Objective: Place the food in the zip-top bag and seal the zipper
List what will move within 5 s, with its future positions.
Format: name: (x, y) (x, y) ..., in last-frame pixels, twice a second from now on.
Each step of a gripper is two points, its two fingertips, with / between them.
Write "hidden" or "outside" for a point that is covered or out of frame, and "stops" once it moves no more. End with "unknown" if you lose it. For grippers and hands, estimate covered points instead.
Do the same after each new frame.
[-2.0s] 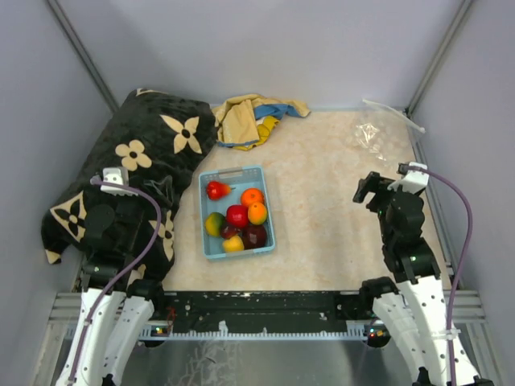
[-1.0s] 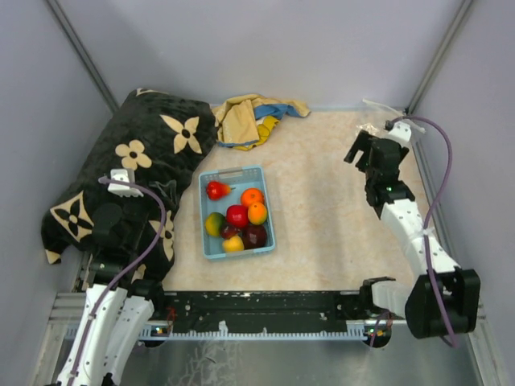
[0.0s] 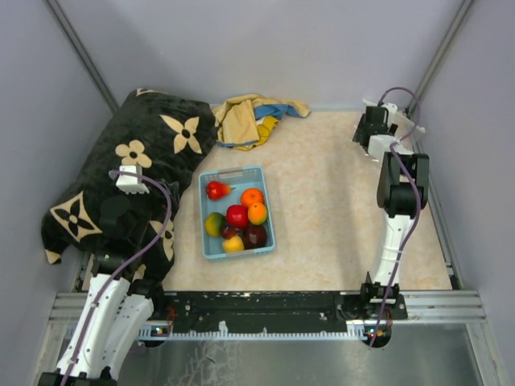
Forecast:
clear zip-top bag: (385, 135) (378, 137) (335, 139) (288, 158) (271, 172) (272, 175) (272, 179) (272, 181) (276, 178) (279, 177) (282, 178)
robot's left gripper: (148, 184)/(176, 182) (149, 185)/(177, 182) (168, 180)/(193, 183) (190, 169)/(210, 174) (199, 157)/(216, 160) (213, 173)/(225, 170) (232, 177)/(239, 175) (240, 176)/(240, 176) (253, 171)/(253, 171) (269, 174)/(269, 174) (271, 174)/(271, 174)
robot's right gripper: (363, 140)/(380, 146) (363, 153)/(364, 153) (338, 155)/(339, 155) (304, 175)/(305, 175) (302, 176)/(302, 175) (302, 179)/(302, 178) (299, 182)/(300, 182) (296, 186)/(302, 177) (306, 179)/(322, 169) (283, 184)/(301, 178) (277, 182)/(296, 175)

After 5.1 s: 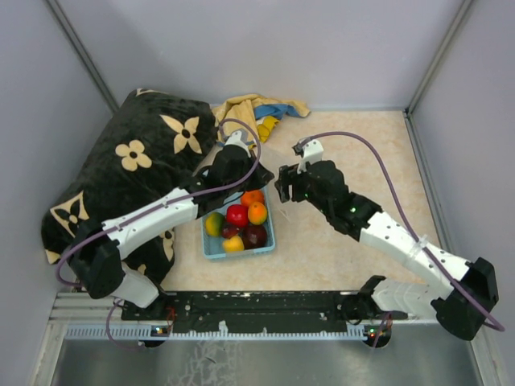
clear zip-top bag: (282, 179) (285, 178) (286, 177) (285, 177) (287, 177) (292, 174) stops
orange mango with green patch: (257, 213) (257, 213) (257, 213) (257, 213) (257, 213) (257, 213) (257, 213) (257, 213) (254, 208) (251, 190) (262, 171)
robot's left gripper: (272, 175)/(272, 175) (275, 175)/(275, 175) (274, 177)/(274, 177) (261, 183)/(261, 183) (255, 183)/(255, 183) (239, 181)/(261, 179) (239, 202)/(262, 205) (246, 208)/(266, 212) (247, 211)/(262, 215) (238, 191)/(253, 193) (252, 173)/(264, 174)
robot's right gripper: (276, 183)/(295, 176) (288, 177)/(302, 172) (298, 172)/(300, 171) (312, 164)/(313, 164) (314, 162)/(315, 162) (316, 163)/(317, 163) (320, 163)/(320, 162) (318, 164)/(319, 163) (316, 167)/(317, 167) (314, 168)/(315, 168) (309, 170)/(310, 170)

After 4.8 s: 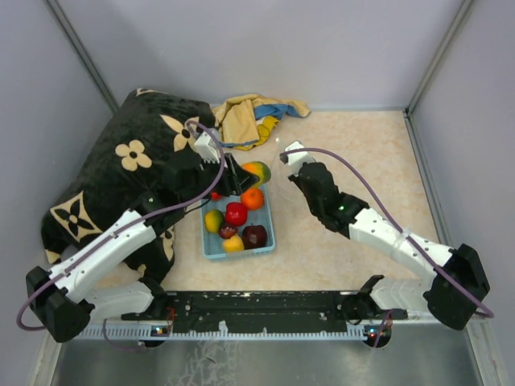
orange mango with green patch: (254, 173) (272, 169) (276, 176) (284, 184) (292, 195) (303, 199) stops
bright red apple: (236, 214) (236, 214) (236, 214) (236, 214) (236, 214) (236, 214) (236, 214) (236, 214) (234, 212) (229, 191) (246, 172)
small dark red plum: (228, 231) (228, 231) (228, 231) (228, 231) (228, 231) (228, 231) (229, 231) (230, 231) (232, 230) (237, 225) (238, 226)
robot's left gripper: (245, 176)/(258, 177) (262, 171)/(274, 172) (266, 177)/(279, 176) (272, 180)/(286, 179) (262, 180)/(280, 181) (226, 190)/(249, 191) (222, 205)/(247, 208) (223, 212)/(247, 216) (224, 213)/(246, 218) (219, 196)/(242, 198) (237, 169)/(257, 173)
robot's right gripper: (311, 170)/(311, 169) (304, 170)/(305, 169) (298, 166)/(299, 166) (294, 164)/(294, 164) (295, 167)/(296, 166) (308, 166)/(309, 165) (311, 169)/(312, 169) (310, 169)/(311, 169) (308, 171)/(309, 171) (308, 173)/(309, 172) (303, 173)/(304, 173)

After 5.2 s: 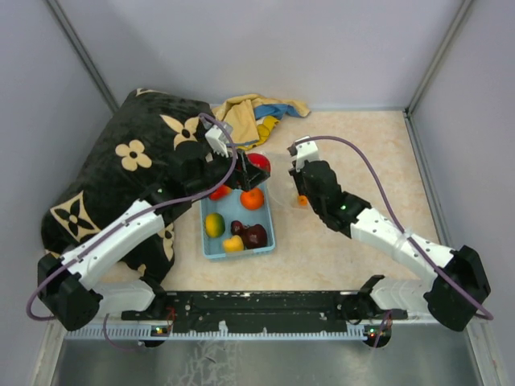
bright red apple: (257, 165) (269, 172) (272, 178) (270, 177) (270, 177) (271, 178) (276, 183) (285, 191) (291, 179) stops
robot's left gripper: (251, 167)/(269, 173) (266, 173)/(283, 180) (261, 177)/(280, 186) (256, 174)/(275, 185) (266, 175)/(282, 189) (266, 176)/(283, 188) (264, 174)/(283, 184) (261, 174)/(283, 182) (240, 182)/(264, 187) (210, 204)/(237, 206) (208, 221)/(230, 223)
robot's right gripper: (301, 170)/(301, 170) (296, 171)/(297, 170) (294, 172)/(294, 172) (293, 173)/(294, 172) (292, 173)/(293, 173) (290, 173)/(291, 173) (288, 173)/(289, 173) (287, 173)/(288, 173) (290, 171)/(291, 171) (295, 172)/(295, 172) (295, 173)/(296, 173)

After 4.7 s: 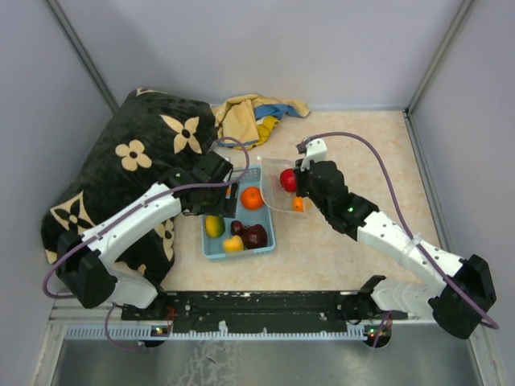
green-yellow mango: (215, 225) (216, 225) (217, 221) (216, 219) (215, 214) (228, 191) (253, 176) (271, 178) (276, 199) (278, 200) (281, 200)
robot's left gripper: (208, 213)/(233, 215) (206, 226)/(228, 229) (207, 225)/(229, 228) (208, 216)/(228, 216) (208, 214)/(225, 214) (222, 185)/(238, 185) (252, 167)/(266, 171) (271, 170)/(284, 176) (270, 176)/(289, 185) (250, 177)/(272, 182) (258, 195)/(262, 195)

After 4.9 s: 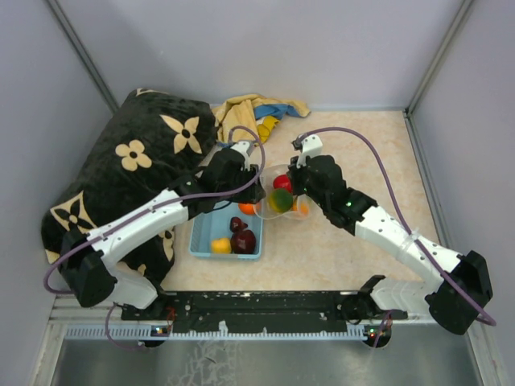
clear zip-top bag: (284, 191) (289, 191) (294, 191) (294, 188) (294, 186) (293, 192) stops
orange mango with green patch: (299, 206) (302, 209) (306, 212) (308, 209) (310, 205) (309, 211) stops
green-yellow mango: (280, 200) (290, 197) (300, 194) (301, 192) (301, 189) (298, 196) (295, 198) (293, 199) (291, 198) stops
robot's left gripper: (253, 192)/(264, 194) (278, 158)/(278, 158) (281, 180)/(281, 180) (268, 193)/(270, 193) (267, 178)/(269, 179) (260, 188)/(271, 190) (230, 186)/(251, 187) (209, 196)/(232, 196) (211, 207)/(234, 207) (226, 206)/(248, 206) (233, 205)/(254, 205)
robot's right gripper: (288, 173)/(289, 172) (314, 164)/(316, 164) (306, 174)/(307, 174) (302, 177)/(303, 177) (302, 166)/(302, 165) (301, 179)/(302, 178) (301, 173)/(301, 173) (299, 175)/(300, 174) (296, 174)/(297, 174) (294, 176)/(295, 175) (295, 180)/(295, 179)

